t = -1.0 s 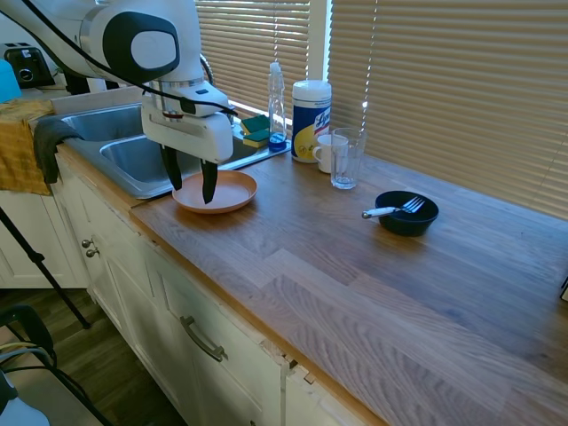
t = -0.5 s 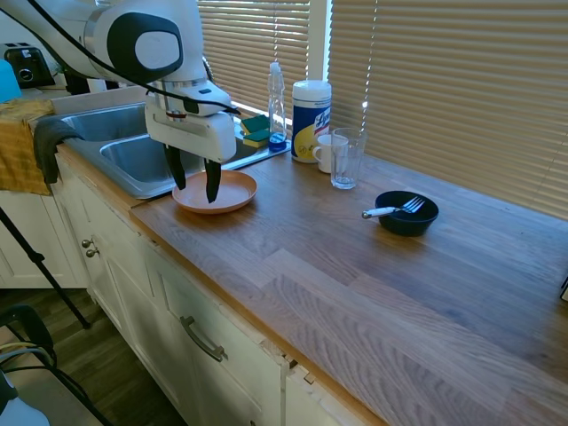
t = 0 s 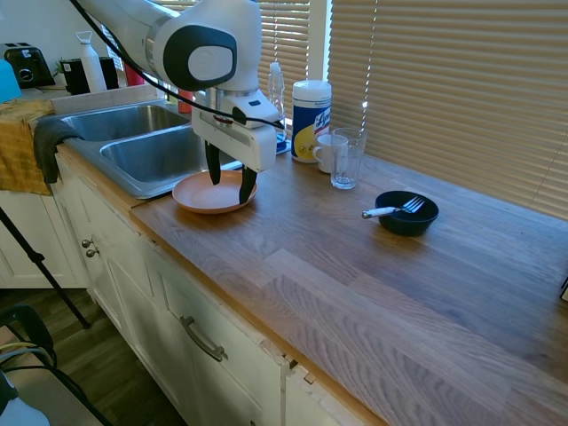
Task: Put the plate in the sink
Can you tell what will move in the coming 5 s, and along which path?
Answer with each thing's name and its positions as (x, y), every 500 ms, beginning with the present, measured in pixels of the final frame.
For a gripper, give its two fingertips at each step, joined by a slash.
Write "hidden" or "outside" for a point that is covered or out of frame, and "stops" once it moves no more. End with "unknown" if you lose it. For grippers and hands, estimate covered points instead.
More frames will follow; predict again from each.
orange plate: (215, 192) (215, 192) (215, 192) (214, 191) (211, 188) (212, 187) (206, 172) (188, 154) (166, 143) (169, 165) hidden
gripper: (243, 200)/(218, 183) (252, 206)/(228, 188) (252, 210)/(229, 192) (248, 209)/(228, 193) (243, 206)/(232, 197) (244, 201)/(242, 200) (242, 185)/(242, 185) (205, 136)/(205, 136) (185, 131)/(185, 131) (188, 162)/(188, 162) (192, 164)/(191, 163)

